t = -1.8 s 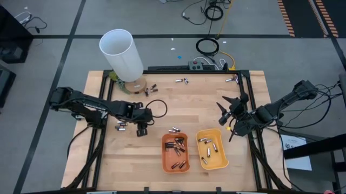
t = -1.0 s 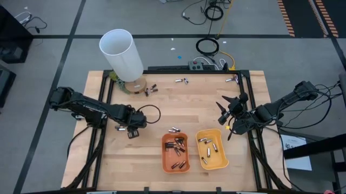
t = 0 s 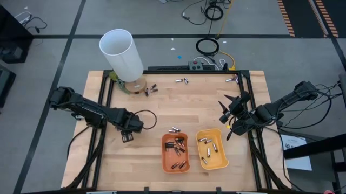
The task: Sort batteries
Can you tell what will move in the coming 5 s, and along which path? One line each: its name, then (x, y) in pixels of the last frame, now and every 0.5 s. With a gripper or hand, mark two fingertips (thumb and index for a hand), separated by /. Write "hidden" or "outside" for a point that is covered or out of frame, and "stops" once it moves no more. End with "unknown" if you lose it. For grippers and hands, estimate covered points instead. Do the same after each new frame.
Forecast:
silver battery: hidden hidden hidden hidden hidden hidden hidden hidden (181, 133) (195, 134) (208, 141)
robot's left gripper: (127, 125)/(128, 130) (120, 126)/(121, 131) (123, 126)/(123, 131) (126, 127)/(126, 132) (124, 130)/(125, 135) (124, 131)/(124, 135) (126, 131)/(126, 133) (143, 128)/(143, 129) (173, 129)/(173, 131) (197, 135)/(196, 137) (209, 140)/(209, 142)
robot's right gripper: (219, 101)/(224, 95) (219, 101)/(224, 95) (219, 100)/(224, 95) (218, 101)/(224, 95) (218, 101)/(224, 95) (218, 101)/(223, 95) (218, 102)/(223, 96) (215, 103)/(220, 97) (213, 106)/(218, 100) (212, 111)/(215, 105) (211, 126)/(212, 119)

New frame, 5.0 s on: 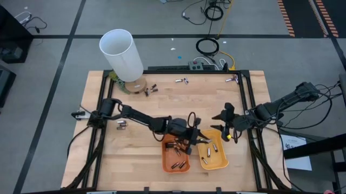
silver battery: (208, 141) (208, 139) (206, 142) (204, 145) stops
silver battery: (121, 122) (121, 122) (121, 122) (121, 122) hidden hidden hidden hidden hidden hidden (127, 112)
robot's left gripper: (209, 140)/(209, 142) (209, 138)/(209, 140) (210, 138)/(209, 140) (212, 133)/(211, 139) (190, 127)/(189, 133) (143, 123)/(143, 128) (123, 127)/(124, 132) (118, 126)/(119, 131) (120, 129)/(120, 131) (127, 132)/(127, 134) (151, 134)/(151, 136)
robot's right gripper: (211, 126)/(212, 119) (211, 128)/(212, 122) (210, 126)/(211, 120) (210, 126)/(211, 120) (208, 123)/(209, 117) (197, 128)/(197, 121) (194, 127)/(194, 120) stops

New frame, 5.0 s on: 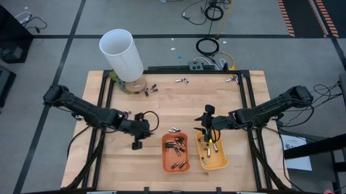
human hand: outside outside outside outside outside outside (243, 192)/(246, 186) (243, 187)/(246, 176) (242, 186)/(246, 175) outside outside
robot's left gripper: (151, 134)/(151, 136) (168, 138)/(168, 140) (174, 144)/(174, 146) (177, 141)/(175, 147) (176, 129)/(174, 136) (164, 101)/(165, 108) (163, 100)/(164, 106) stops
robot's right gripper: (194, 127)/(194, 120) (194, 127)/(195, 120) (194, 127)/(194, 120) (194, 127)/(194, 120) (195, 117)/(196, 109) (211, 87)/(213, 80) (220, 85)/(220, 79) (229, 83)/(228, 78) (229, 84)/(228, 80) (227, 83)/(227, 82) (217, 80)/(217, 80)

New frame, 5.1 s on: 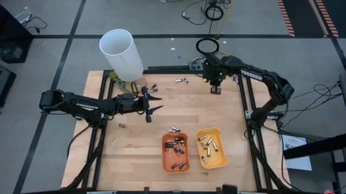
robot's left gripper: (162, 99)/(163, 106) (162, 99)/(163, 106) (162, 99)/(163, 106) (162, 99)/(163, 106) (162, 100)/(163, 106) (150, 114)/(151, 120) (126, 123)/(126, 129) (122, 124)/(122, 130) (124, 127)/(124, 129) (138, 129)/(138, 130) (155, 134)/(154, 136)
robot's right gripper: (212, 84)/(212, 83) (204, 113)/(204, 112) (206, 137)/(206, 136) (209, 141)/(209, 138) (206, 143)/(206, 139) (196, 135)/(195, 131) (190, 131)/(190, 127) (191, 134)/(190, 131) stops

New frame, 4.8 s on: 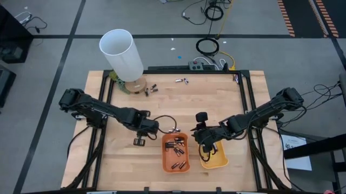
robot's left gripper: (147, 130)/(147, 132) (167, 141)/(166, 142) (196, 142)/(196, 144) (208, 140)/(208, 142) (209, 139)/(208, 143) (202, 127)/(201, 131) (156, 114)/(155, 118) (128, 110)/(127, 113) (129, 109)/(127, 112) (131, 109)/(129, 112) (129, 111)/(127, 115)
robot's right gripper: (192, 134)/(191, 130) (192, 132)/(192, 128) (202, 117)/(204, 114) (208, 112)/(210, 108) stops

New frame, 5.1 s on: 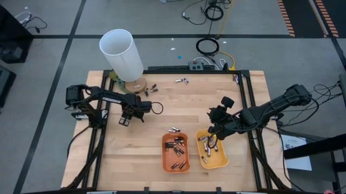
robot's left gripper: (128, 111)/(127, 115) (128, 113)/(127, 114) (136, 112)/(135, 113) (165, 122)/(164, 124) (186, 142)/(185, 143) (203, 142)/(203, 144) (206, 141)/(205, 144) (206, 140)/(205, 144) (178, 117)/(177, 121) (160, 106)/(160, 110) (159, 104)/(160, 108)
robot's right gripper: (208, 112)/(209, 109) (207, 113)/(209, 109) (207, 113)/(209, 109) (207, 113)/(209, 109) (207, 113)/(209, 109) (207, 113)/(209, 109) (207, 112)/(209, 109) (207, 112)/(209, 109) (207, 113)/(209, 109) (198, 98)/(199, 94) (182, 87)/(184, 82)

